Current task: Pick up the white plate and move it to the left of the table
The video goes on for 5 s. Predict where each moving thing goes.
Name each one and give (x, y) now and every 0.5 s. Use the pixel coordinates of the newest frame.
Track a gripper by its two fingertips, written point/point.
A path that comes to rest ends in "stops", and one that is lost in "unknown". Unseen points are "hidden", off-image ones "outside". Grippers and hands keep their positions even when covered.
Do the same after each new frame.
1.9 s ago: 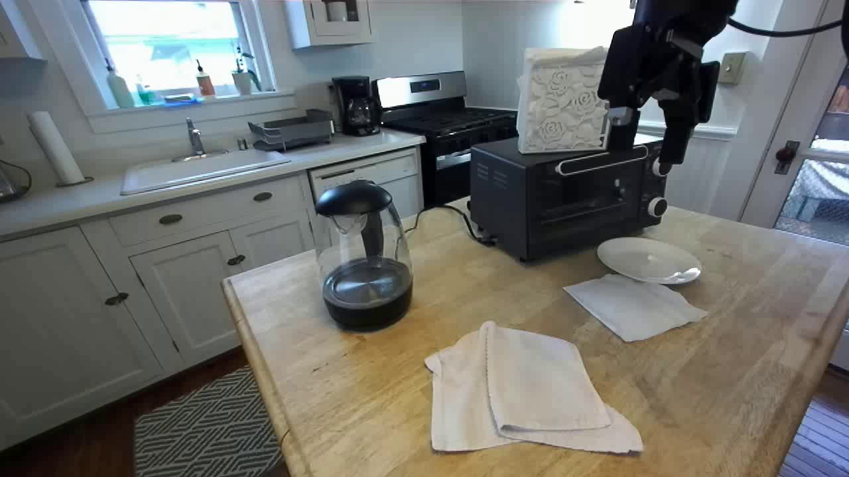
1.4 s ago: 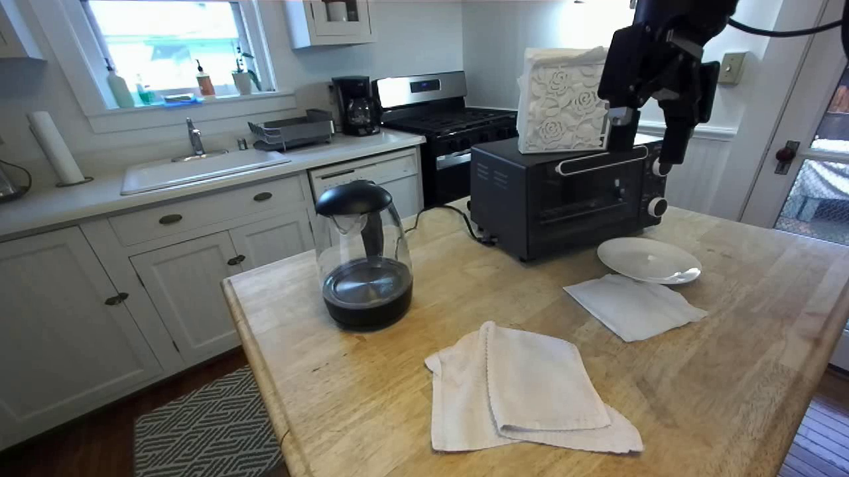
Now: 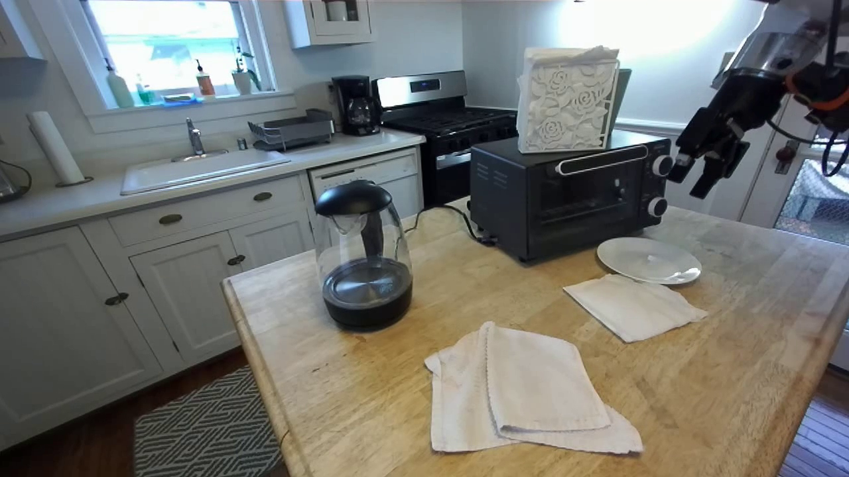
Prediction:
white plate: (649, 261) (649, 261) (649, 261) (649, 261) (649, 261) (649, 261) (649, 261) (645, 262) (640, 264) (648, 258) (676, 232)
white paper napkin: (633, 306) (633, 306) (633, 306) (633, 306) (633, 306) (633, 306) (633, 306) (629, 309) (621, 313) stops
gripper: (698, 197)/(676, 184) (694, 212)/(672, 200) (698, 216)/(676, 203) (715, 227)/(694, 214) (695, 243)/(679, 231) (677, 252)/(663, 240) (671, 257)/(658, 243) (666, 259)/(656, 246) (662, 257)/(659, 252) (669, 248)/(668, 247) (696, 228)/(696, 226)

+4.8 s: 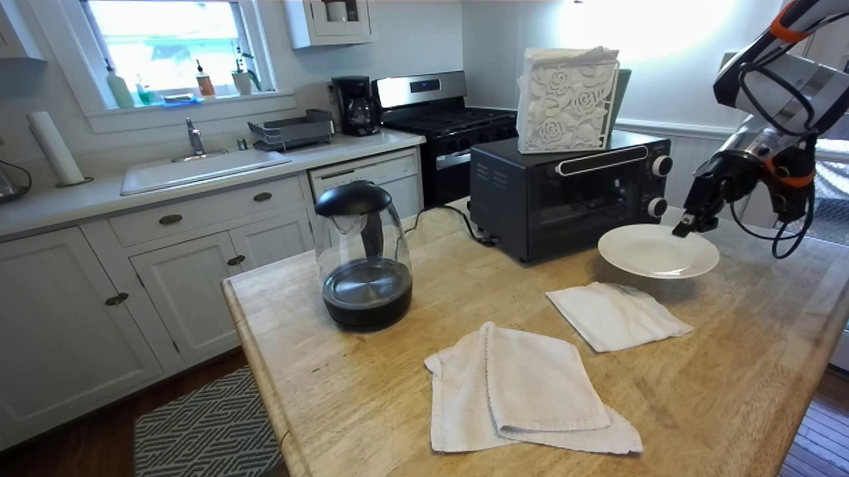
white plate: (658, 252) (704, 203) (703, 217) (679, 261) (655, 306) (615, 304) (575, 302) (518, 320) (460, 353) (433, 378) (420, 378)
gripper: (681, 240)/(681, 239) (726, 199)/(726, 197) (752, 183)/(752, 180) (737, 231)/(737, 229) (685, 286)/(685, 284) (684, 289)/(684, 287) (644, 284)/(644, 282) (551, 286)/(550, 285) (509, 327)/(507, 325) (474, 345)/(472, 344) (450, 344)/(448, 343)

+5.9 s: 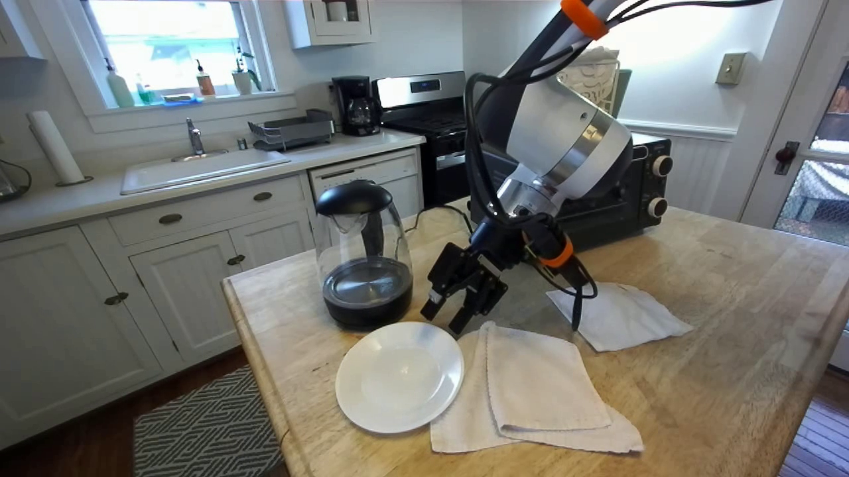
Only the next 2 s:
gripper: (455, 333)/(430, 321) (490, 319)/(456, 308) (563, 309)/(534, 312) (632, 259)/(607, 262) (736, 203)/(723, 182)

